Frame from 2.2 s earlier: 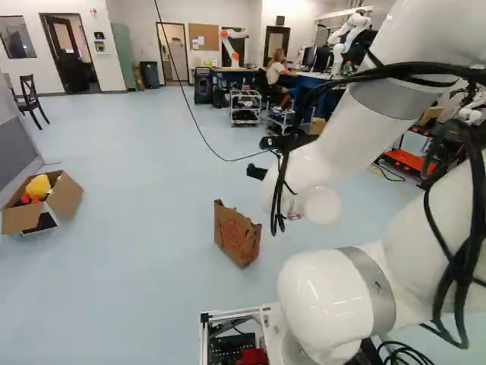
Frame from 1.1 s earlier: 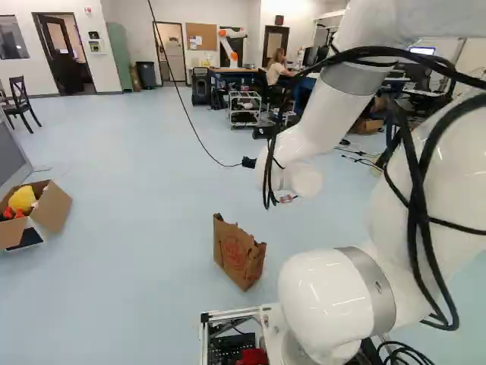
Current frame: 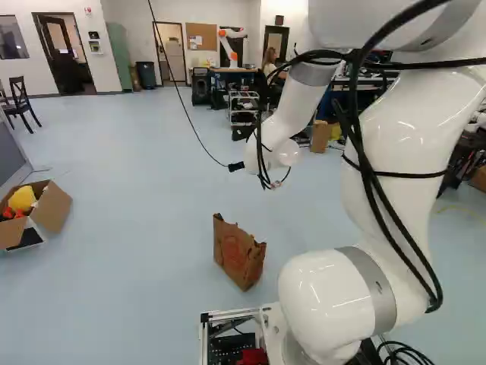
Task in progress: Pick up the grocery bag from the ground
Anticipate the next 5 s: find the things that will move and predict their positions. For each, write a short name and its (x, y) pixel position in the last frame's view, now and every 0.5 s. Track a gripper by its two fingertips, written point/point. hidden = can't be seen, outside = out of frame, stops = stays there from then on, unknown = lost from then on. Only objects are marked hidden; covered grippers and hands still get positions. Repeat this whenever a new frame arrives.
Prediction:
robot's right gripper: (229, 168)/(254, 161) (224, 173)/(248, 165) (218, 181)/(239, 171) (216, 191)/(237, 180) (219, 202)/(238, 189) (220, 209)/(239, 196) (220, 214)/(238, 201) (220, 219)/(238, 206) (220, 224)/(238, 211) (220, 228)/(237, 215) (220, 233)/(237, 220)

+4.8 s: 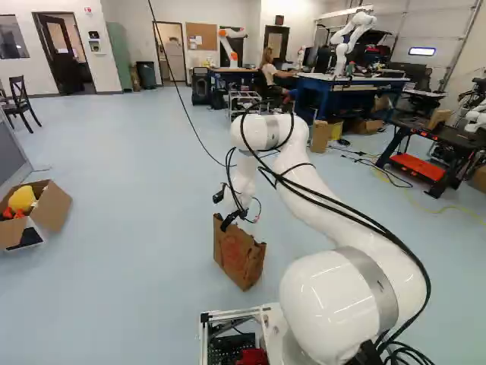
brown paper grocery bag: (238, 252) (238, 252) (238, 252) (238, 252) (238, 252) (239, 252) (239, 252) (239, 250) (239, 246) (239, 242) (240, 238)
robot's right gripper: (220, 231)/(237, 218) (220, 235)/(237, 222) (220, 239)/(236, 226) (220, 243)/(236, 230) (220, 246)/(236, 233) (224, 244)/(231, 238) (227, 241)/(228, 240) (227, 237)/(228, 237) (227, 233)/(228, 232) (228, 229)/(228, 228) (228, 225)/(229, 224)

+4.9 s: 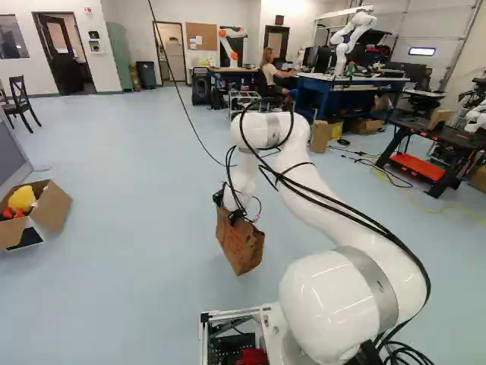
brown paper grocery bag: (240, 239) (240, 234) (241, 231) (241, 229) (241, 228) (242, 226) (242, 225) (242, 224) (242, 220) (243, 211) (248, 200)
robot's right gripper: (228, 225)/(228, 225) (228, 221)/(229, 221) (228, 218)/(229, 218) (228, 216)/(229, 216) (228, 214)/(229, 214) (228, 212)/(229, 212) (228, 210)/(228, 209) (228, 210)/(228, 209) (228, 206)/(229, 205) (231, 197)/(232, 196) (238, 184)/(239, 184)

